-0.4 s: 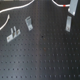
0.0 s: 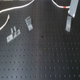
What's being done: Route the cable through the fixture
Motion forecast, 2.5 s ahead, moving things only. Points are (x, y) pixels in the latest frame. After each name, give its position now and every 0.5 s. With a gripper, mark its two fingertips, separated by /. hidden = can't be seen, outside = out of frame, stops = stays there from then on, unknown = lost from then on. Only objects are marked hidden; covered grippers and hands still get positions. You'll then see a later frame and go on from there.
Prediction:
white cable with red mark: (60, 7) (62, 9) (63, 10) (62, 10) (60, 12) (60, 13)
robot gripper: outside outside (73, 14)/(75, 13) (67, 16)/(68, 15) (62, 17)/(63, 16) (61, 18)/(63, 16)

